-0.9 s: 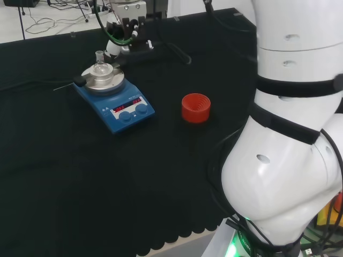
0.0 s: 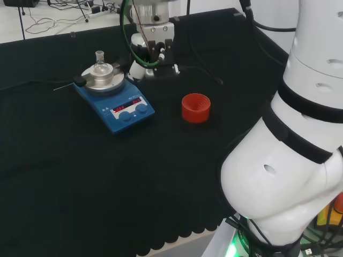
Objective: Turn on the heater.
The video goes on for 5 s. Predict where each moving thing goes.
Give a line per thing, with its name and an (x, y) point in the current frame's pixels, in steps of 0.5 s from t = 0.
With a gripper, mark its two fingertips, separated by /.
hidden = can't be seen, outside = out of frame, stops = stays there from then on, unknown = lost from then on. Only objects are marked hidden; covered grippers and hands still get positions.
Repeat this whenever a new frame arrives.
robot gripper: (126, 74)/(132, 80) (132, 87)/(137, 94) (130, 99)/(136, 107) (127, 105)/(134, 110) (125, 109)/(133, 112) (124, 112)/(132, 115) stops

